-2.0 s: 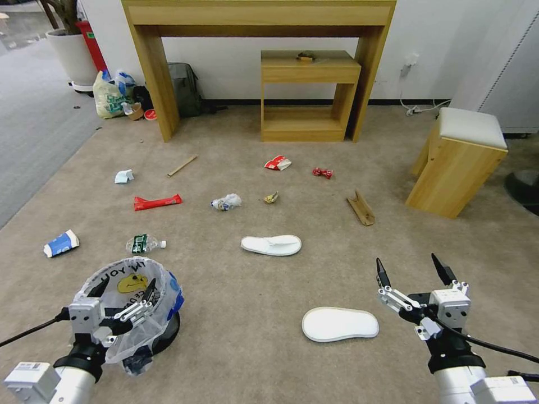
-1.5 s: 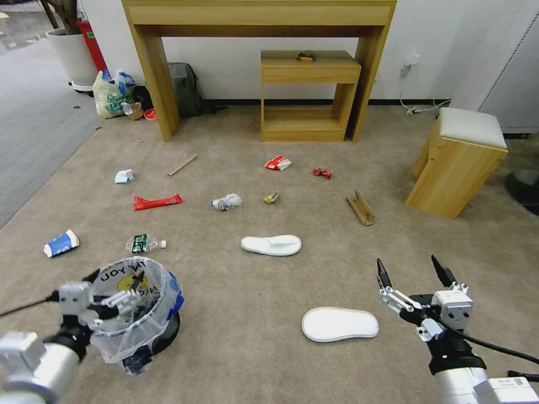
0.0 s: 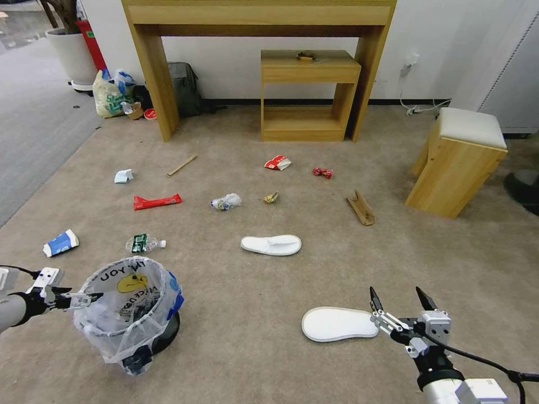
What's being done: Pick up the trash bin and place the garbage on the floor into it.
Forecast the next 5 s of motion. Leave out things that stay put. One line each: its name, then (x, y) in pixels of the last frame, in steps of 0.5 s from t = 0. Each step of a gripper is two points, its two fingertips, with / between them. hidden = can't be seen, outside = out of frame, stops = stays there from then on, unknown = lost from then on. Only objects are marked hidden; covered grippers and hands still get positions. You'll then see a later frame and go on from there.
trash bin with plastic liner: (129, 313) (129, 313) (129, 313) (129, 313) (129, 313) (128, 321) (131, 318) (151, 298) (167, 322) (171, 334) (171, 341)
robot's left gripper: (69, 293)/(102, 297) (70, 297)/(102, 302) (74, 297)/(105, 302) (77, 297)/(107, 302) (91, 300)/(105, 302) (100, 300)/(100, 300) (103, 292)/(103, 292) (119, 278)/(119, 278) (124, 303)/(124, 303) (134, 326)/(134, 326) (131, 340)/(131, 340)
robot's right gripper: (418, 290)/(372, 289) (418, 292)/(373, 289) (418, 293)/(374, 287) (420, 294)/(376, 287) (422, 293)/(378, 286) (424, 293)/(380, 286) (426, 291)/(382, 284) (426, 290)/(382, 283) (423, 289)/(379, 281) (418, 282)/(373, 279) (415, 281)/(371, 281)

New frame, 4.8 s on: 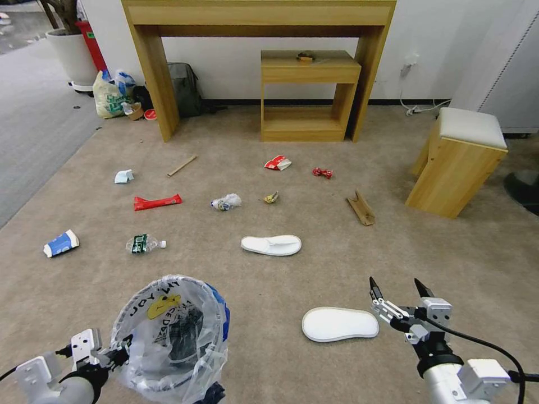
trash bin with plastic liner: (171, 340) (170, 342) (173, 336) (175, 330) (173, 330) (173, 330) (175, 329) (178, 328) stops
white slipper: (339, 324) (339, 324) (339, 324) (339, 324) (339, 324) (339, 324) (339, 324) (340, 323) (340, 321) (340, 318) (341, 279)
robot's left gripper: (131, 339)/(131, 339) (131, 341)/(131, 341) (133, 340)/(133, 339) (137, 325)/(137, 325) (133, 327)/(133, 327) (134, 330)/(135, 330) (137, 328)/(137, 328) (140, 324)/(140, 323) (141, 323)/(142, 323) (143, 320)/(143, 320) (142, 318)/(143, 318)
robot's right gripper: (417, 281)/(372, 279) (411, 284)/(368, 286) (398, 291)/(361, 302) (398, 310)/(370, 328) (381, 319)/(362, 344) (358, 317)/(344, 344) (359, 318)/(344, 344) (358, 309)/(342, 333) (355, 307)/(341, 327) (352, 316)/(346, 323) (355, 313)/(355, 313)

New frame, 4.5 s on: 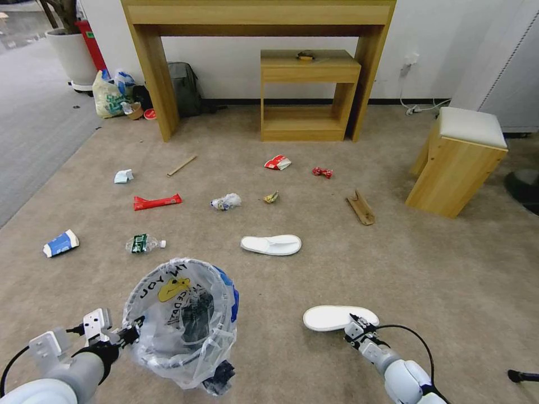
trash bin with plastic liner: (181, 325) (180, 324) (179, 323) (179, 323) (176, 326) (175, 327) (175, 327) (177, 326) (176, 327) (174, 329) (172, 331)
white slipper: (340, 318) (341, 279) (343, 241) (283, 210) (195, 222) (168, 240) (155, 261) (183, 308) (187, 318) (184, 320) (182, 322)
robot's right gripper: (352, 316)/(346, 323) (355, 313)/(355, 313) (356, 243)/(356, 243) (280, 215)/(280, 215) (201, 231)/(201, 231) (162, 263)/(162, 263) (171, 269)/(169, 271) (181, 265)/(165, 283) (209, 231)/(181, 259) (277, 222)/(249, 238) (340, 246)/(309, 254)

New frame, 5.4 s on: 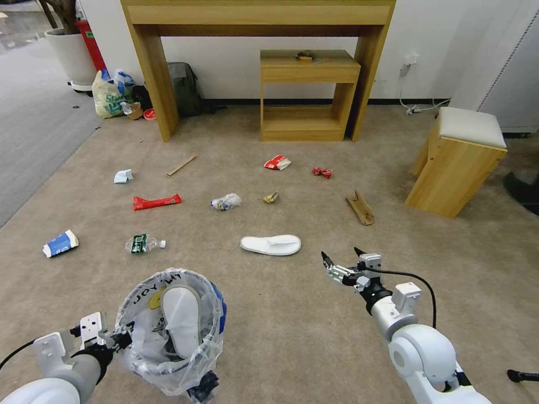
white slipper: (271, 245) (270, 258) (269, 274) (269, 292) stops
robot's right gripper: (356, 249)/(323, 253) (355, 248)/(322, 252) (348, 250)/(316, 255) (346, 255)/(315, 263) (331, 257)/(310, 278) (300, 271)/(287, 294) (287, 281)/(277, 302) (288, 286)/(280, 304) (281, 290)/(273, 305) (281, 293)/(276, 302) (279, 295)/(279, 295)

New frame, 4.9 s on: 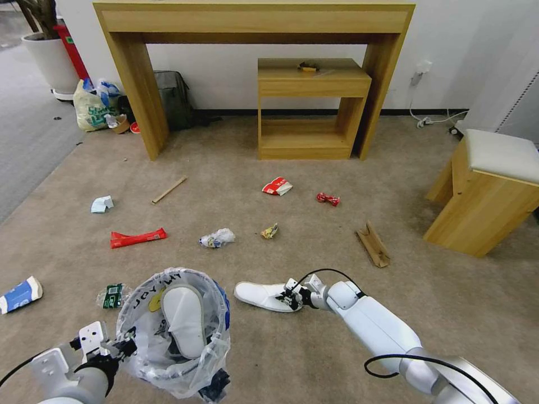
trash bin with plastic liner: (174, 333) (174, 331) (175, 325) (176, 318) (178, 318) (177, 317) (176, 316) (176, 318) (177, 321) stops
white slipper: (184, 322) (183, 319) (184, 314) (185, 308) (188, 307) (187, 305) (185, 304) (184, 306) (185, 308) (187, 308) (189, 309)
white slipper: (269, 297) (269, 274) (227, 242) (174, 207) (145, 261) (151, 283) (180, 312) (185, 321) (184, 323) stops
robot's left gripper: (134, 331)/(134, 330) (134, 327)/(134, 327) (135, 317)/(135, 317) (138, 311)/(138, 311) (141, 311)/(141, 311) (140, 309)/(140, 309) (139, 308)/(139, 308) (138, 313)/(138, 313) (138, 314)/(139, 314) stops
robot's right gripper: (279, 295)/(278, 296) (278, 279)/(278, 279) (270, 213)/(270, 213) (189, 222)/(189, 222) (162, 276)/(162, 276) (173, 283)/(164, 291) (189, 267)/(164, 293) (260, 225)/(230, 242) (325, 231)/(294, 238) (337, 236)/(305, 242) (351, 241)/(318, 245)

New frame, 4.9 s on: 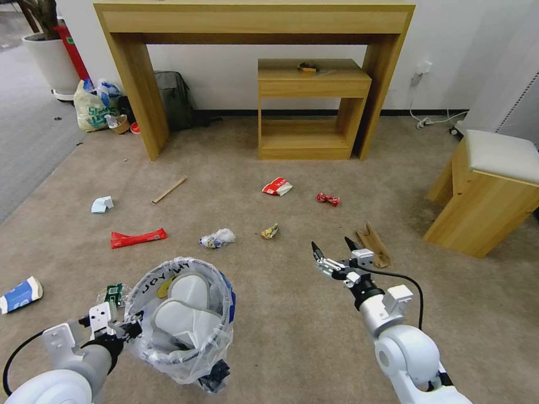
trash bin with plastic liner: (179, 322) (181, 324) (182, 329) (184, 335) (185, 340) (185, 342) (183, 334) (181, 325) (180, 321) (180, 326) (181, 326)
white slipper: (189, 309) (190, 311) (192, 316) (194, 322) (195, 326) (195, 328) (194, 320) (192, 312) stops
white slipper: (188, 324) (189, 326) (190, 331) (191, 338) (192, 343) (193, 345) (191, 336) (189, 327) (188, 321) (189, 327) (190, 326)
robot's left gripper: (142, 315)/(142, 314) (143, 315)/(144, 315) (142, 320)/(143, 320) (144, 326)/(144, 326) (146, 333)/(146, 333) (146, 334)/(146, 334) (146, 335)/(146, 335) (142, 312)/(142, 312) stops
robot's right gripper: (348, 239)/(314, 244) (354, 242)/(320, 246) (353, 243)/(319, 247) (356, 246)/(322, 250) (364, 247)/(329, 251) (364, 249)/(328, 253) (364, 253)/(329, 257) (376, 269)/(344, 272) (355, 281)/(329, 286) (336, 285)/(316, 288) (332, 286)/(325, 287)

